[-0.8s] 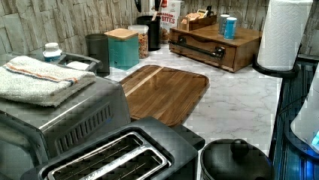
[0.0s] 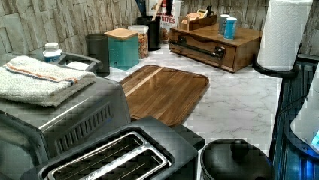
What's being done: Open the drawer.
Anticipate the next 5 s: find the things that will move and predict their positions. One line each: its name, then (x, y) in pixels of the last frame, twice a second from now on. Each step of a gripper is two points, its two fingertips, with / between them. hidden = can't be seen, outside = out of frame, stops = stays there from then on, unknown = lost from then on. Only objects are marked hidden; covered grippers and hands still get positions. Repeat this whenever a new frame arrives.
black robot gripper: (144, 16)/(168, 14) (158, 21)/(178, 19) (171, 25)/(188, 23) (175, 28)/(190, 26) (175, 33)/(189, 29) (178, 37)/(191, 34) (182, 41)/(195, 38) (179, 44)/(193, 40) (177, 46)/(191, 42) (180, 57)/(194, 53) (178, 58)/(194, 55)

